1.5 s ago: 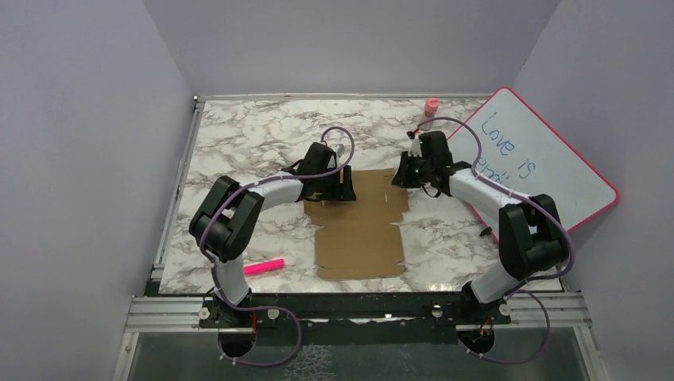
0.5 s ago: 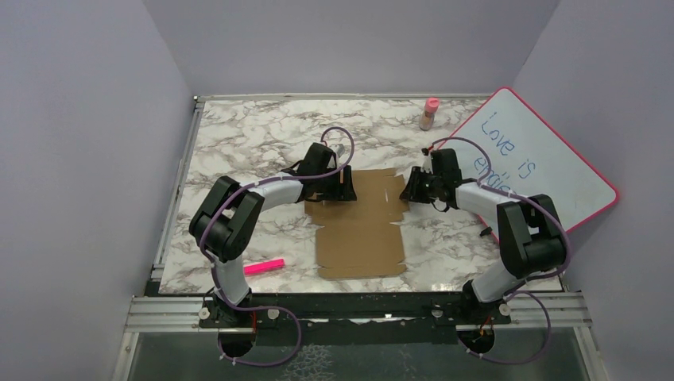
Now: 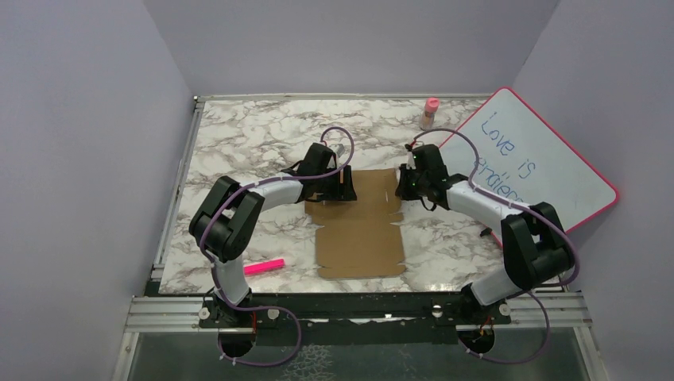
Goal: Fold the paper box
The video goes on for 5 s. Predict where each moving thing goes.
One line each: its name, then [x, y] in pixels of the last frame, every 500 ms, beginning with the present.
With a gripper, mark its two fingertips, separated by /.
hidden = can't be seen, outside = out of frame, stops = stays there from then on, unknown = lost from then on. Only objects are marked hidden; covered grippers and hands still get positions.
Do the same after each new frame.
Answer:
brown cardboard box: [358, 222] [357, 222] [356, 223] [356, 223] [356, 223] [356, 223] [352, 221] [347, 219] [344, 221] [345, 224] [349, 217]
robot's left gripper: [339, 198]/[356, 198] [340, 198]/[356, 198] [339, 198]/[356, 198] [299, 172]/[318, 169] [297, 188]/[311, 184] [305, 190]/[308, 190] [306, 183]/[306, 183] [305, 175]/[305, 175] [304, 174]/[304, 174] [304, 175]/[306, 175] [302, 179]/[310, 177]
robot's right gripper: [397, 193]/[398, 193] [393, 192]/[394, 192] [390, 196]/[399, 193] [382, 179]/[401, 174] [357, 176]/[377, 168] [342, 171]/[357, 159] [346, 166]/[356, 152] [351, 176]/[355, 165] [353, 171]/[354, 170] [358, 175]/[358, 174] [357, 168]/[357, 168]

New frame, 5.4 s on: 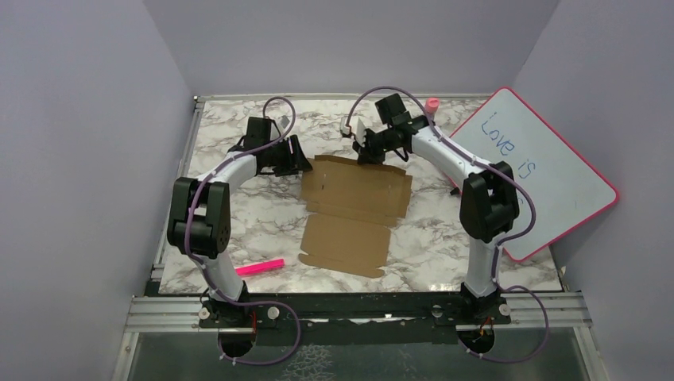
brown cardboard box: [352, 214] [354, 210] [356, 190] [358, 192] [358, 197] [360, 200] stops
robot's left gripper: [298, 171]/[311, 167] [282, 149]/[297, 143] [285, 136]/[297, 131] [297, 158]/[309, 154] [293, 169]/[305, 165] [307, 164]/[314, 162] [322, 159]/[325, 158] [329, 161]/[332, 160] [313, 178]/[319, 176] [315, 180]/[324, 177] [327, 176]/[333, 175]
robot's right gripper: [358, 163]/[358, 162] [358, 161]/[358, 161] [358, 137]/[358, 137] [358, 154]/[358, 153] [355, 166]/[355, 166] [360, 168]/[360, 167] stops

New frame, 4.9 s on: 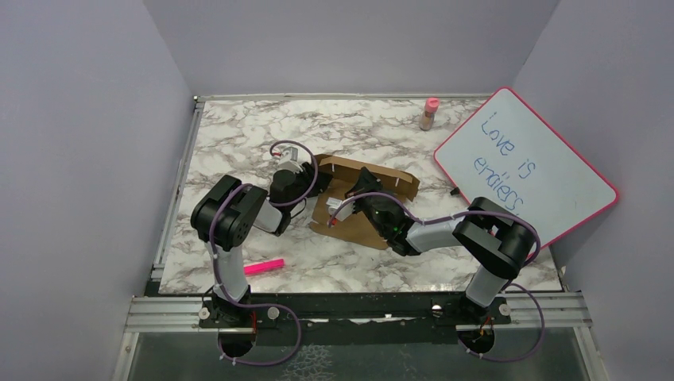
brown cardboard box: [362, 201] [362, 201] [362, 201] [362, 201] [362, 201] [362, 201] [362, 203] [362, 206] [362, 207] [352, 213] [352, 213]
robot's left gripper: [325, 176]/[331, 175] [331, 180]/[337, 179] [307, 170]/[314, 169] [295, 162]/[309, 163] [305, 155]/[314, 161] [313, 164]/[313, 164] [320, 170]/[320, 170] [330, 176]/[330, 176] [334, 176]/[334, 176] [330, 178]/[330, 178] [329, 179]/[329, 179]
robot's right gripper: [361, 168]/[361, 168] [361, 168]/[361, 168] [361, 169]/[361, 168] [361, 168]/[361, 168] [361, 169]/[361, 169] [360, 169]/[360, 169] [361, 168]/[361, 168] [362, 169]/[362, 168] [362, 170]/[362, 170] [351, 175]/[352, 166] [344, 166]/[353, 151]

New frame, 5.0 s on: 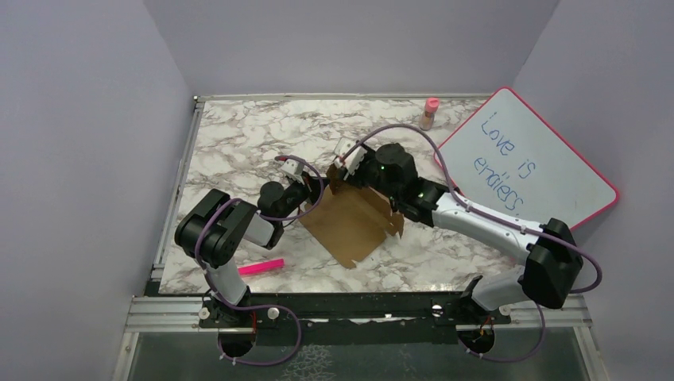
robot's left gripper: [329, 179]/[329, 179] [329, 179]/[329, 179] [329, 179]/[329, 179] [331, 180]/[331, 180] [311, 169]/[317, 171] [311, 160]/[319, 164] [326, 169]/[334, 175] [326, 169]/[334, 176] [332, 171]/[340, 177] [336, 167]/[344, 174] [339, 165]/[345, 170]
robot's right gripper: [344, 166]/[353, 151] [351, 161]/[363, 152] [347, 173]/[357, 165] [349, 172]/[357, 164] [351, 171]/[359, 164] [350, 172]/[357, 164] [349, 173]/[356, 166] [348, 174]/[356, 166] [348, 175]/[355, 167] [350, 172]/[356, 165] [352, 169]/[358, 163]

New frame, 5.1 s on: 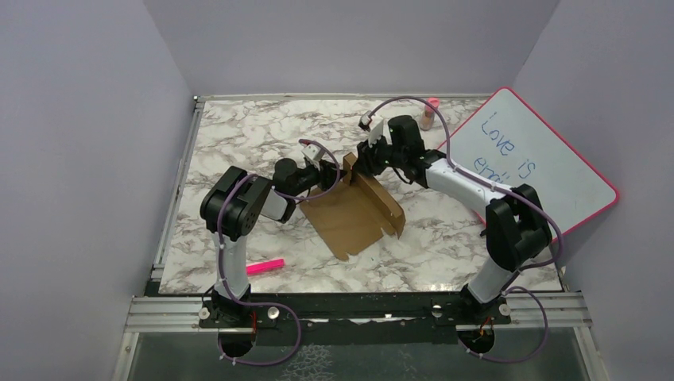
robot's left gripper: [340, 165]/[345, 170] [340, 163]/[347, 169] [344, 164]/[349, 168] [345, 164]/[346, 165] [338, 166]/[340, 167] [332, 168]/[334, 168] [329, 169]/[331, 169] [323, 172]/[331, 172] [319, 177]/[331, 178] [321, 176]/[332, 177] [328, 176]/[331, 176]

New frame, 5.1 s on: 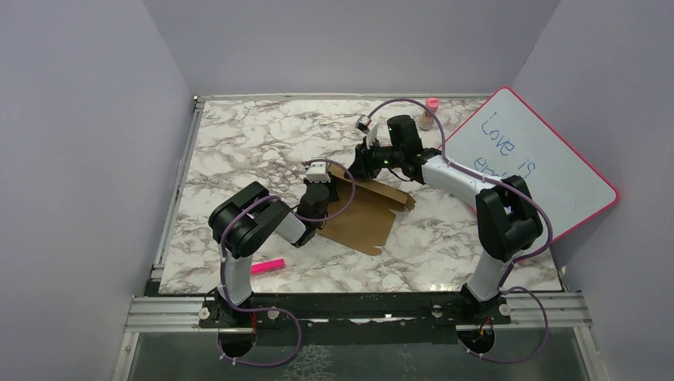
brown cardboard box: [361, 207] [358, 205] [350, 203] stops
robot's left gripper: [328, 176]/[331, 176] [322, 179]/[326, 178] [307, 182]/[314, 181] [295, 186]/[314, 182] [286, 186]/[311, 181] [296, 170]/[314, 164] [304, 173]/[320, 168] stops
robot's right gripper: [347, 175]/[351, 171] [349, 177]/[355, 170] [367, 163]/[383, 155] [373, 167]/[390, 162] [373, 164]/[389, 162] [372, 159]/[386, 157] [372, 160]/[383, 160] [368, 164]/[375, 164] [369, 163]/[377, 165] [383, 179]/[394, 181] [381, 186]/[391, 189]

